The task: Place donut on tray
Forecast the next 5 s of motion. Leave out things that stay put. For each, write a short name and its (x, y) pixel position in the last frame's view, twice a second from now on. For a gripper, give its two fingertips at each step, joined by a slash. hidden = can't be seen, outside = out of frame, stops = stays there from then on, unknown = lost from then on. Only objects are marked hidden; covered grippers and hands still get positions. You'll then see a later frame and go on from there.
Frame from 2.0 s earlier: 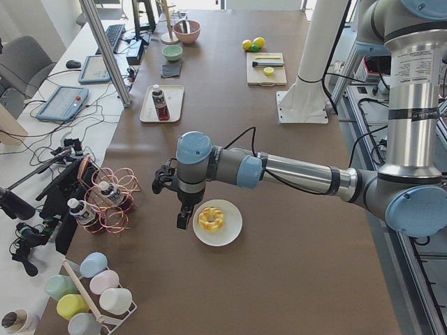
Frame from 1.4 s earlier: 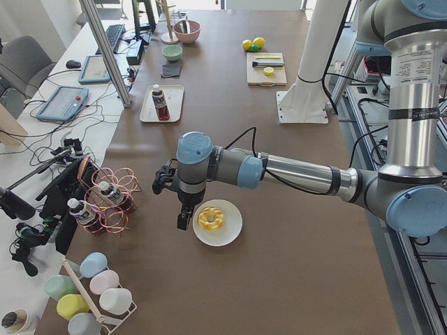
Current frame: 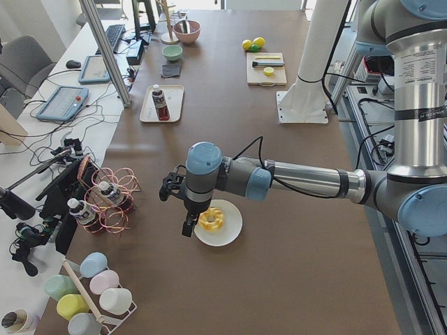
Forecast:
right gripper: (186, 237)/(189, 233) (188, 238)/(191, 234) (190, 239)/(193, 236) (190, 245)/(193, 241) (190, 251)/(192, 247) (192, 252)/(195, 248) (195, 253)/(197, 249) (197, 254)/(200, 249) (200, 255)/(202, 249) stops

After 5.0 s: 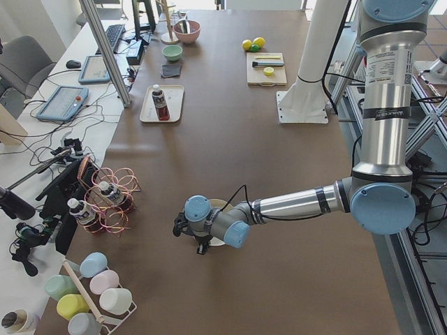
white round plate: (217, 223) (216, 212) (206, 176) (199, 137) (202, 102) (206, 97) (210, 91) (212, 88) (214, 87) stops
right gripper: (201, 253)/(204, 247) (202, 243)/(205, 237) (195, 205)/(198, 199) (191, 160)/(193, 156) (196, 117)/(199, 113) (203, 110)/(205, 107) (210, 104)/(212, 100) (213, 100)/(215, 97) (215, 99)/(217, 96) stops
left gripper: outside outside outside (205, 29)/(207, 29) (205, 47)/(207, 47) (213, 58)/(215, 58) (221, 69)/(223, 69) stops

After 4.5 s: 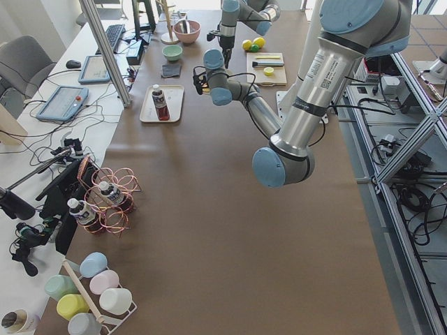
white round plate: (216, 87) (216, 86) (217, 85) (217, 84) (212, 83) (207, 83) (191, 84) (170, 86) (165, 90) (161, 93) (160, 94)
yellow glazed donut: (210, 88) (211, 87) (212, 86) (212, 85) (207, 84) (203, 83) (187, 84) (167, 86) (162, 90) (157, 93) (156, 94)
right gripper: (217, 99)/(219, 96) (218, 98)/(220, 95) (218, 97)/(220, 94) (219, 96)/(221, 93) (216, 97)/(218, 93) (213, 97)/(216, 93) (217, 103)/(219, 99) (225, 113)/(227, 109) (227, 119)/(229, 115) (229, 125)/(231, 121) (228, 126)/(231, 122)
left gripper: (223, 73)/(226, 73) (222, 72)/(225, 72) (221, 72)/(224, 72) (221, 71)/(223, 72) (216, 71)/(219, 71) (212, 70)/(215, 71) (199, 71)/(202, 72) (181, 75)/(184, 75) (177, 79)/(180, 80) (174, 83)/(176, 84) (170, 82)/(173, 84)

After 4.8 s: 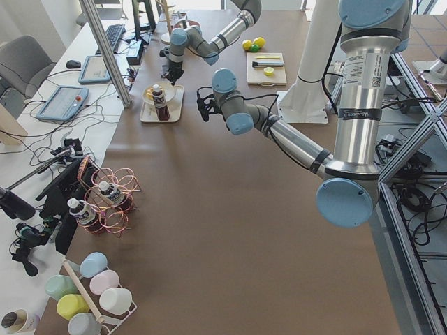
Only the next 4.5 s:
right gripper: (229, 126)/(231, 122) (227, 126)/(230, 122) (226, 126)/(228, 122) (224, 126)/(227, 122) (211, 153)/(214, 151) (198, 180)/(202, 179) (184, 207)/(189, 207) (187, 214)/(192, 215) (190, 222)/(195, 223) (193, 230)/(198, 231)
left gripper: (172, 84)/(175, 85) (169, 81)/(171, 82) (165, 78)/(168, 80) (162, 75)/(165, 77) (175, 61)/(177, 62) (188, 47)/(190, 47) (200, 32)/(203, 32) outside outside outside

